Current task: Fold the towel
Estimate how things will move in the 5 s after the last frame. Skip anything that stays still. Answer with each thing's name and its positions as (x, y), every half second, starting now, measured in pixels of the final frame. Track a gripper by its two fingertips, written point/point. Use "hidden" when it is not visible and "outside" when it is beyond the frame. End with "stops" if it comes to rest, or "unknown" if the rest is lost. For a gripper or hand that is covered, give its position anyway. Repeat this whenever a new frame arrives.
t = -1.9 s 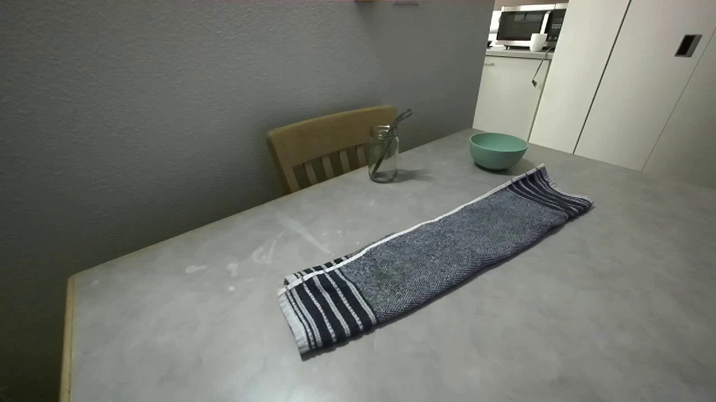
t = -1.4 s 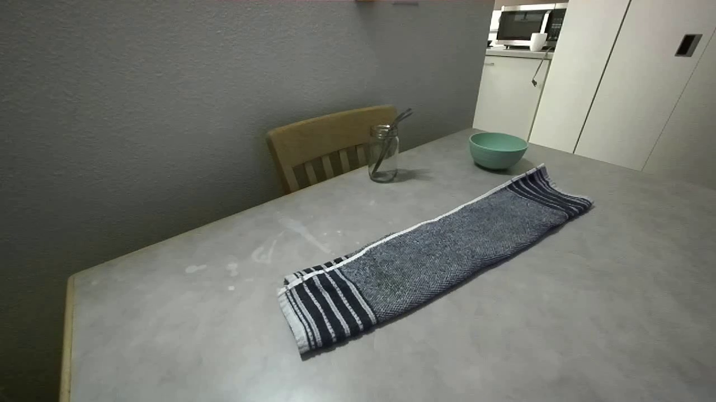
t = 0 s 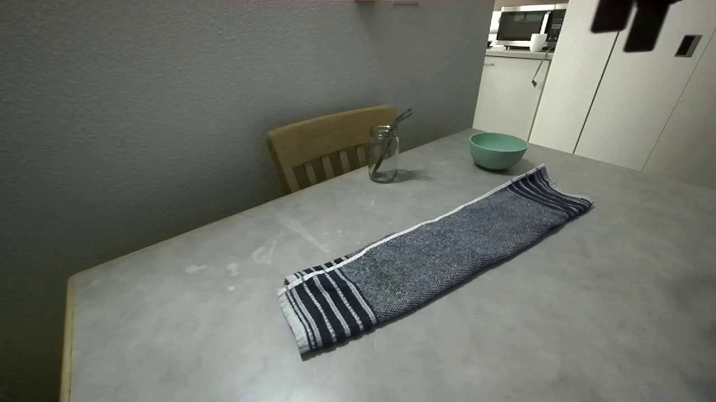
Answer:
gripper: (630, 48)/(604, 30) (526, 89)/(489, 82) (509, 100)/(463, 94) (440, 167)/(388, 173) (424, 164)/(367, 174) (384, 191)/(323, 213) (386, 208)/(329, 233) (380, 254)/(329, 292) (372, 265)/(316, 309) (378, 270)/(320, 315) (402, 297)/(347, 352)

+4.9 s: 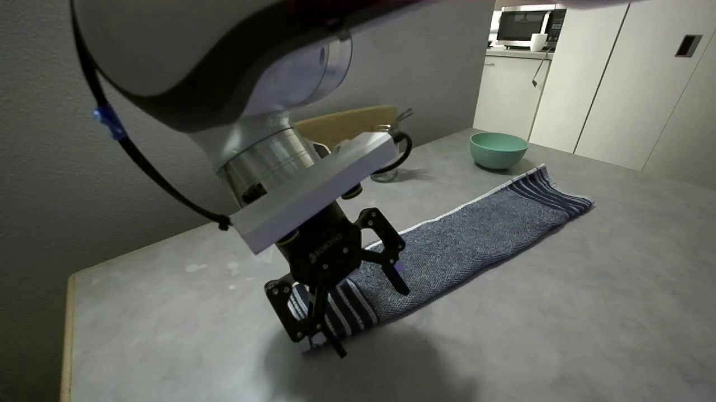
gripper: (400, 294)/(344, 348) (403, 302)/(347, 355) (382, 281)/(324, 327) (351, 269)/(297, 305) (323, 266)/(271, 288) (318, 263)/(267, 285) (318, 280)/(264, 304) (336, 287)/(281, 311) (343, 299)/(287, 326) (345, 299)/(291, 325) (334, 302)/(309, 315)

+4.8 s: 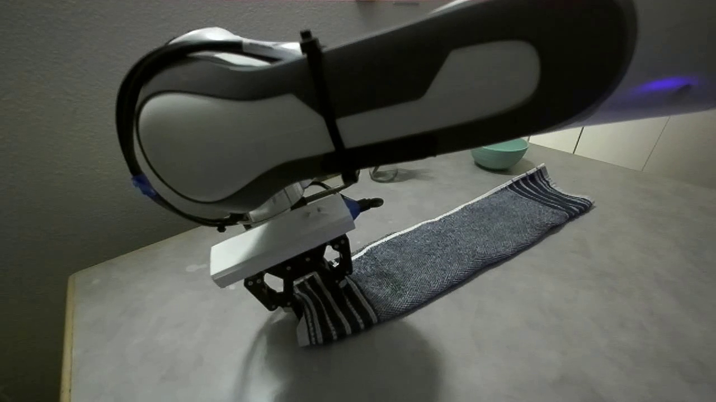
blue striped towel: (430, 256) (433, 255) (430, 251) (426, 246) (421, 241) (409, 234) (406, 227) (409, 217) (416, 216) stops
gripper: (340, 298)/(304, 316) (326, 307)/(319, 311) (315, 302)/(310, 305) (297, 280)/(292, 283) (291, 259)/(286, 263) (263, 210)/(258, 214) (269, 165)/(264, 167) (281, 125)/(277, 127) (305, 121)/(301, 124) (317, 120)/(314, 123) (317, 120)/(314, 123)

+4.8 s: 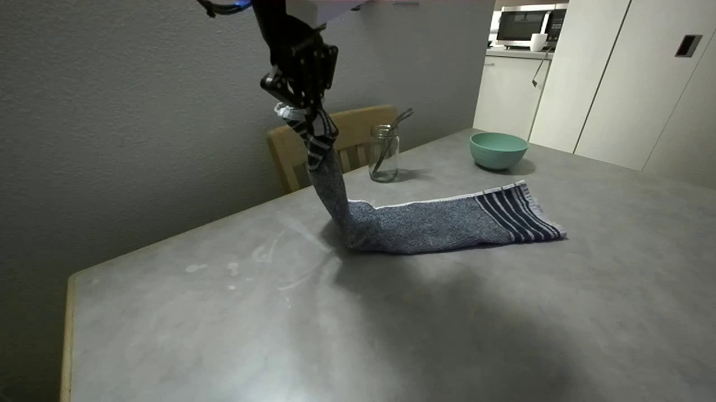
blue striped towel: (416, 214) (418, 215) (423, 209) (427, 203) (434, 197) (441, 195) (446, 194) (448, 197) (457, 203) (466, 202) (475, 201)
gripper: (318, 120)/(314, 122) (320, 128)/(317, 130) (331, 132)/(326, 135) (361, 100)/(356, 103) (386, 78)/(382, 81) (423, 75)/(418, 78) (432, 77)/(427, 80) (434, 84)/(429, 87) (455, 107)/(449, 110) (476, 107)/(470, 111) (509, 92)/(503, 96)

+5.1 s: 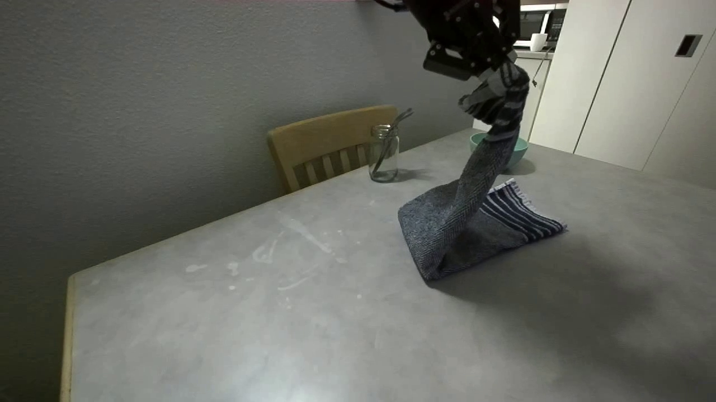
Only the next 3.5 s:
blue striped towel: (478, 201) (481, 204) (485, 207) (488, 209) (494, 202) (492, 225) stops
gripper: (516, 89)/(510, 93) (545, 76)/(539, 80) (522, 104)/(516, 107) (529, 108)/(524, 111) (549, 98)/(544, 101) (556, 98)/(534, 110) (559, 82)/(513, 106) outside/(522, 43)

